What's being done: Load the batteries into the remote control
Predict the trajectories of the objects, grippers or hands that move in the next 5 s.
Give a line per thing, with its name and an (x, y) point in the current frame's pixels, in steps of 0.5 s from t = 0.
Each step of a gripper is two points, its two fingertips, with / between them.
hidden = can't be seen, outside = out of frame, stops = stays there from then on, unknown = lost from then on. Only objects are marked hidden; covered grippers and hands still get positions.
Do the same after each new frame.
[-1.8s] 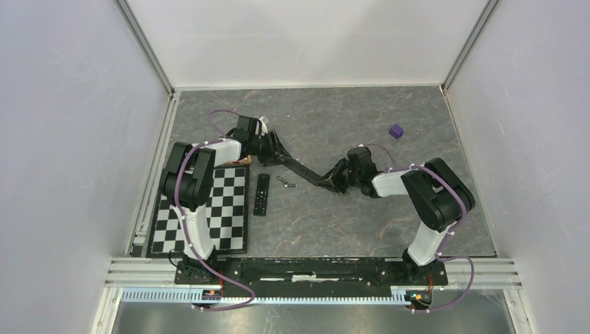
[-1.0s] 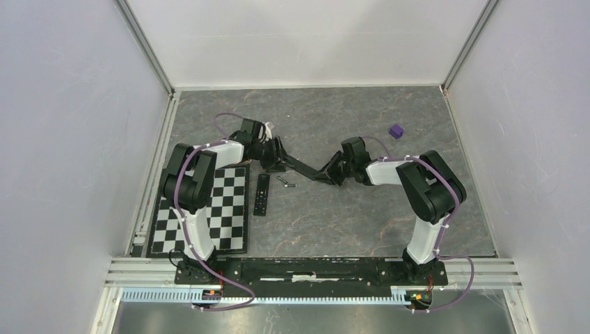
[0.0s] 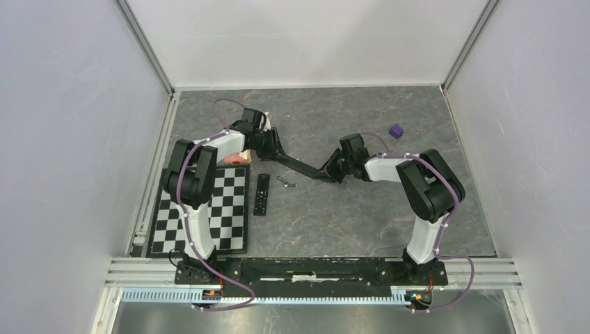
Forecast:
plain black remote: (299, 166) (298, 166) (296, 163) (298, 162) (301, 161) (303, 160) (342, 155) (359, 158) stops
black remote with buttons: (262, 195) (262, 195) (262, 195) (262, 195) (262, 195) (262, 195) (262, 195) (262, 195) (264, 196) (270, 198) (275, 198)
robot's left gripper: (280, 160)/(287, 158) (281, 160)/(285, 159) (280, 159)/(285, 157) (270, 142)/(282, 137) (251, 146)/(272, 139) (246, 156)/(266, 149) (254, 171)/(275, 167) (255, 183)/(276, 182) (260, 192)/(274, 192) (269, 193)/(279, 194) (276, 190)/(285, 192)
robot's right gripper: (316, 175)/(318, 177) (315, 176)/(317, 177) (311, 170)/(318, 174) (310, 158)/(331, 155) (298, 161)/(309, 143) (298, 162)/(302, 154) (337, 151)/(344, 147) (353, 158)/(369, 154) (352, 145)/(368, 142) (327, 160)/(344, 156) (292, 184)/(302, 184)

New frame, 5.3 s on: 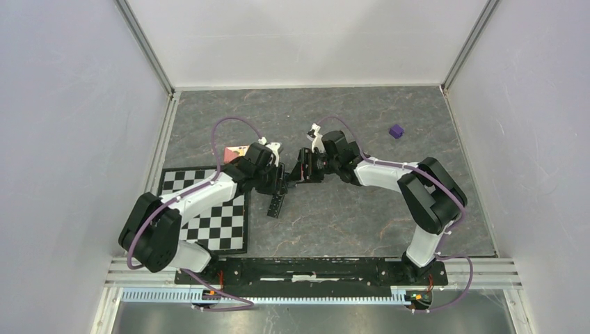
black remote with buttons: (277, 197) (278, 195) (287, 182) (294, 174) (297, 164) hidden (306, 174) (302, 174) (301, 156) (301, 127) (293, 126)
black battery cover: hidden hidden hidden hidden hidden hidden (322, 172) (318, 171) (318, 157) (318, 136) (310, 136)
robot's left gripper: (278, 190)/(286, 191) (278, 187)/(287, 189) (273, 166)/(290, 177) (286, 166)/(295, 184) (283, 166)/(284, 169) (289, 173)/(289, 173) (306, 177)/(306, 177) (302, 176)/(303, 177) (284, 151)/(295, 164) (277, 123)/(282, 122) (290, 121)/(291, 120)
robot's right gripper: (287, 180)/(296, 181) (284, 176)/(285, 176) (299, 168)/(299, 168) (299, 162)/(300, 163) (299, 158)/(299, 159) (305, 141)/(316, 153) (316, 164)/(320, 149) (313, 176)/(311, 167) (307, 155)/(307, 154) (313, 128)/(313, 127) (302, 129)/(302, 129)

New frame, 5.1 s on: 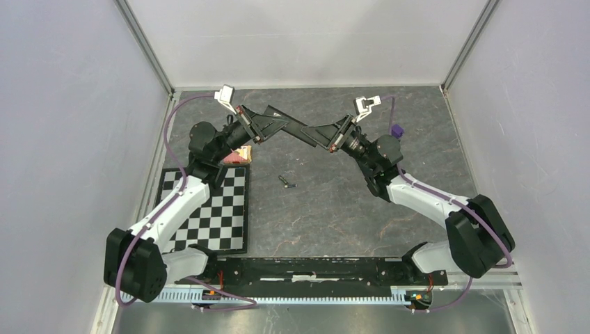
black remote with buttons: (292, 126) (293, 125) (300, 135) (297, 133) (295, 132) (292, 129) (291, 128) (290, 127) (291, 130) (291, 132) (290, 137)
black battery cover: (309, 137) (310, 136) (316, 146) (313, 143) (310, 142) (308, 139) (308, 138) (307, 138) (306, 141) (306, 143) (306, 146)
robot's right gripper: (302, 128)/(302, 128) (299, 128)/(300, 129) (307, 138)/(307, 138) (306, 133)/(308, 134) (310, 136)/(313, 139) (311, 141)/(314, 145) (310, 136)/(312, 141) (310, 140)/(310, 141) (309, 143)/(311, 146) stops

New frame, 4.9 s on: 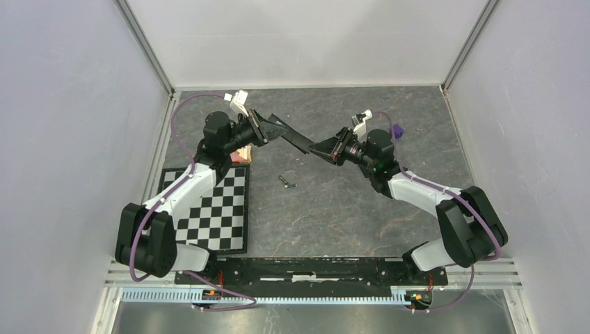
black remote with buttons: (290, 134) (287, 146) (281, 153) (278, 150) (259, 143) (239, 143) (237, 141) (239, 143) (244, 144) (258, 140) (267, 139)
black battery cover: (305, 145) (308, 151) (322, 179) (325, 192) stops
small battery: (289, 185) (289, 185) (289, 185) (289, 185) (289, 185) hidden hidden hidden hidden (281, 145) (279, 144)
robot's left gripper: (288, 129)/(289, 129) (285, 139)/(287, 139) (279, 148)/(281, 148) (277, 146)/(278, 146) (256, 138)/(258, 138) (239, 139)/(241, 138) (236, 138)/(238, 137) (237, 138)/(239, 138) (237, 138)/(239, 137) (259, 138)/(260, 138) (265, 133)/(265, 133)
robot's right gripper: (309, 147)/(310, 148) (314, 153)/(315, 153) (328, 182)/(329, 183) (331, 190)/(339, 195) (290, 168)/(301, 158) (285, 189)/(290, 176) (288, 190)/(291, 182) (290, 189)/(290, 187) (296, 191)/(296, 191) (288, 157)/(288, 157) (282, 139)/(282, 139)

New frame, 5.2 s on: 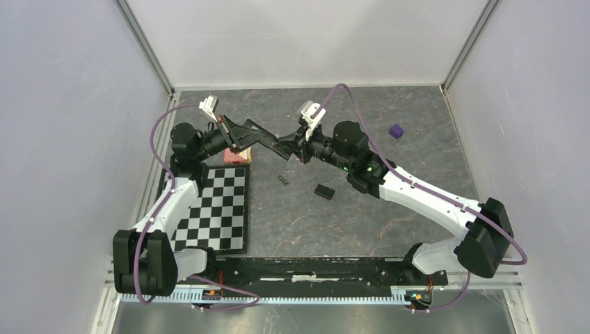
black remote with buttons: (268, 139) (268, 138) (268, 137) (269, 135) (267, 130) (266, 130) (266, 130) (265, 131) (265, 132) (251, 142) (238, 148)
small battery: (278, 144) (277, 143) (277, 143) (278, 141) (278, 138) (277, 138) (277, 139) hidden hidden (262, 150) (249, 155)
robot's left gripper: (265, 134)/(265, 133) (265, 132)/(265, 131) (265, 130)/(266, 130) (265, 130)/(265, 129) (263, 124)/(263, 124) (263, 123)/(263, 123) (264, 125)/(264, 124) (263, 125)/(263, 124) (263, 124)/(263, 124) (250, 136)/(251, 135) (232, 145)/(234, 144)
robot's right gripper: (281, 139)/(281, 139) (279, 146)/(279, 146) (278, 150)/(281, 144) (274, 143)/(291, 125) (280, 130)/(296, 134) (271, 133)/(282, 140) (272, 133)/(279, 139) (271, 136)/(274, 139) (272, 134)/(279, 139) (293, 141)/(307, 136) (282, 183)/(292, 174)

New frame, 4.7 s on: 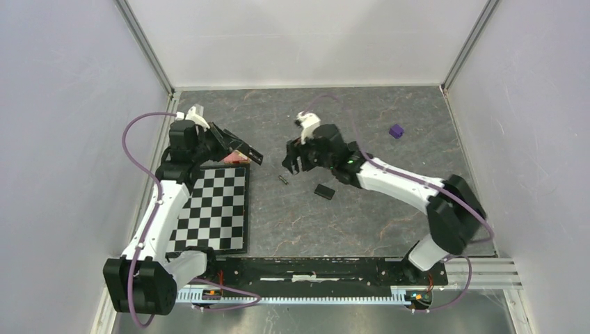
small battery: (283, 180) hidden hidden hidden hidden hidden (325, 166) hidden hidden hidden hidden
robot's right gripper: (284, 162)/(299, 154) (280, 182)/(287, 175) (283, 176)/(287, 173) (289, 177)/(290, 176) (322, 171)/(322, 171) (327, 165)/(335, 170) (325, 148)/(341, 141) (333, 165)/(334, 149) (326, 167)/(323, 158) (324, 166)/(324, 165) (325, 167)/(325, 167)

